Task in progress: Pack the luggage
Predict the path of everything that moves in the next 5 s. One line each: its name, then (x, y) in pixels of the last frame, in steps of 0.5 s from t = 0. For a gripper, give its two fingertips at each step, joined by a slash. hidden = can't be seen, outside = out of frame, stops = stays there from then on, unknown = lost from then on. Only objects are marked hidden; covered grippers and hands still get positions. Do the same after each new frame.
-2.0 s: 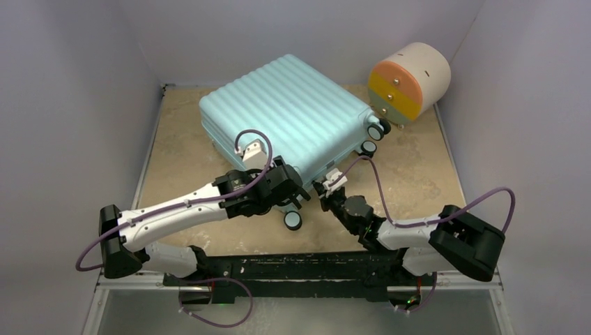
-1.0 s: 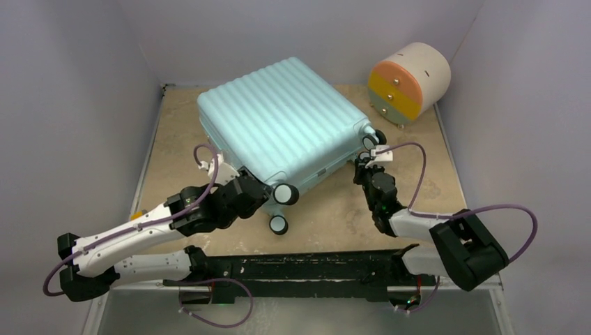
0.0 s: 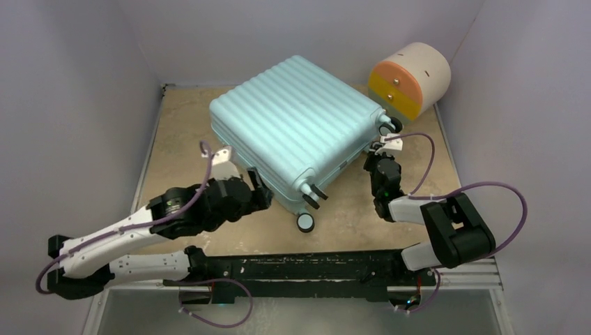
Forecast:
light blue ribbed suitcase: (297, 129) (297, 129) (297, 129) (297, 129) (297, 129) (293, 128) (287, 127) stops
robot's left gripper: (248, 198)/(273, 193) (288, 197)/(319, 193) (296, 189)/(327, 184) (296, 200)/(325, 194) (298, 198)/(320, 192) (287, 197)/(305, 188) (261, 191)/(275, 182) (232, 205)/(233, 205) (216, 201)/(236, 192) (228, 184)/(250, 182) (244, 182)/(264, 191)
robot's right gripper: (374, 146)/(374, 146) (374, 146)/(374, 146) (374, 146)/(374, 146) (374, 146)/(374, 146) (373, 146)/(373, 146) (369, 145)/(369, 145) (357, 148)/(357, 148) (364, 145)/(364, 145) (368, 143)/(383, 146) (370, 112)/(398, 114) (372, 110)/(392, 104)

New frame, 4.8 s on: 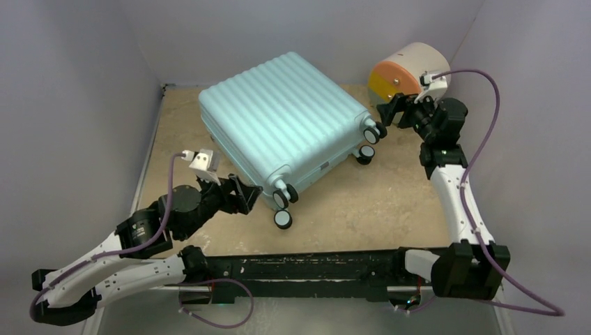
light blue ribbed suitcase: (286, 126) (286, 126) (286, 126) (281, 130) (258, 129) (237, 123) (228, 119) stops
robot's left gripper: (239, 180)/(261, 186) (247, 182)/(267, 192) (231, 179)/(253, 184) (223, 178)/(245, 179) (199, 159)/(221, 156) (226, 161)/(251, 159) (235, 166)/(259, 163) (278, 160)/(306, 157) (278, 164)/(303, 159) (284, 161)/(300, 157) (284, 160)/(299, 155)
robot's right gripper: (378, 105)/(402, 101) (367, 121)/(385, 114) (360, 132)/(373, 126) (357, 144)/(369, 139) (325, 165)/(337, 163) (282, 158)/(294, 158) (296, 182)/(315, 174) (298, 186)/(317, 176) (298, 189)/(315, 178) (295, 188)/(312, 175) (290, 195)/(306, 183)

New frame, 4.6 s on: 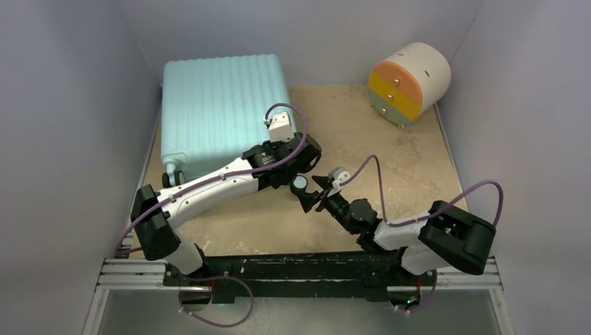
robot's right gripper: (294, 188)/(310, 176) (287, 193)/(303, 182) (280, 180)/(296, 172) (280, 173)/(291, 169) (279, 173)/(289, 169) (281, 169)/(281, 169) (288, 169)/(288, 169) (296, 169)/(296, 169) (302, 165)/(302, 165) (305, 158)/(305, 158) (306, 144)/(306, 144)

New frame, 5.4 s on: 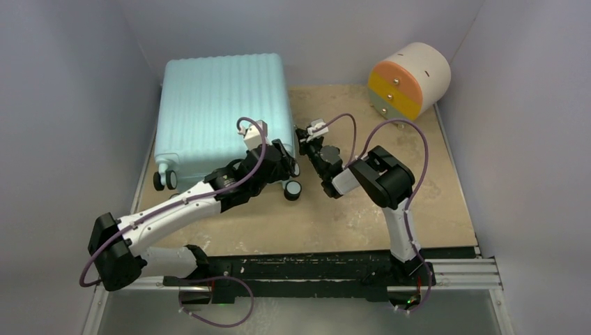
light blue ribbed suitcase: (226, 121) (224, 126) (244, 129) (249, 129) (251, 129) (252, 130) (252, 130) (252, 130) (253, 130) (257, 128) (258, 128)
robot's left gripper: (279, 166)/(292, 163) (267, 183)/(279, 180) (265, 201)/(277, 196) (265, 204)/(276, 198) (265, 206)/(276, 199) (249, 210)/(269, 205) (231, 185)/(255, 185) (231, 167)/(256, 165) (232, 172)/(255, 166) (233, 167)/(252, 158) (228, 169)/(250, 162)
robot's right gripper: (300, 127)/(300, 127) (302, 127)/(302, 127) (323, 142)/(323, 142) (335, 125)/(335, 125) (338, 113)/(338, 113) (364, 111)/(383, 114) (342, 52)/(364, 51) (318, 77)/(334, 81) (312, 88)/(326, 89) (331, 94)/(339, 93) (329, 132)/(345, 132)

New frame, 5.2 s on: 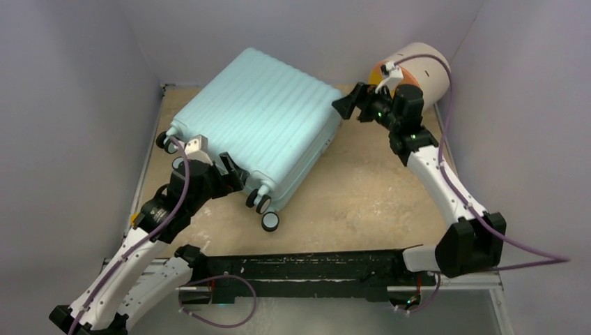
light blue ribbed suitcase: (258, 128) (258, 128) (259, 127) (263, 125) (275, 118) (284, 111) (282, 113) (281, 116) stops
robot's left gripper: (223, 179)/(246, 172) (222, 169)/(245, 161) (227, 165)/(248, 152) (230, 157)/(250, 145) (232, 140)/(253, 130) (230, 113)/(252, 105) (219, 122)/(243, 114) (222, 145)/(243, 141) (226, 157)/(246, 155) (231, 168)/(250, 165) (233, 169)/(251, 166)
robot's right gripper: (334, 102)/(355, 101) (317, 85)/(333, 84) (316, 89)/(326, 87) (324, 94)/(335, 91) (339, 104)/(351, 103) (342, 117)/(353, 119) (332, 136)/(347, 138) (333, 173)/(352, 171) (361, 142)/(375, 149) (349, 124)/(358, 128) (348, 130)/(350, 131)

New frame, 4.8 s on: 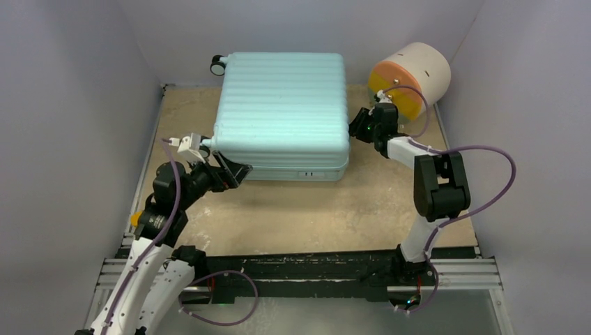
light blue ribbed suitcase: (281, 117) (280, 121) (277, 129) (277, 129) (277, 129) (277, 129) (276, 129) (276, 129) (281, 125) stops
robot's left gripper: (232, 169)/(250, 166) (235, 171)/(252, 167) (238, 175)/(255, 174) (267, 196)/(280, 207) (288, 198)/(303, 212) (286, 188)/(303, 201) (276, 191)/(294, 201) (266, 183)/(288, 189) (267, 174)/(286, 179) (267, 171)/(287, 177) (283, 192)/(301, 204)
robot's right gripper: (346, 129)/(353, 132) (346, 141)/(347, 141) (336, 163)/(346, 168) (343, 168)/(360, 174) (346, 169)/(363, 177) (345, 149)/(359, 158) (343, 146)/(346, 148) (344, 147)/(347, 149) (345, 148)/(347, 150) (345, 147)/(347, 150) (341, 152)/(343, 155)

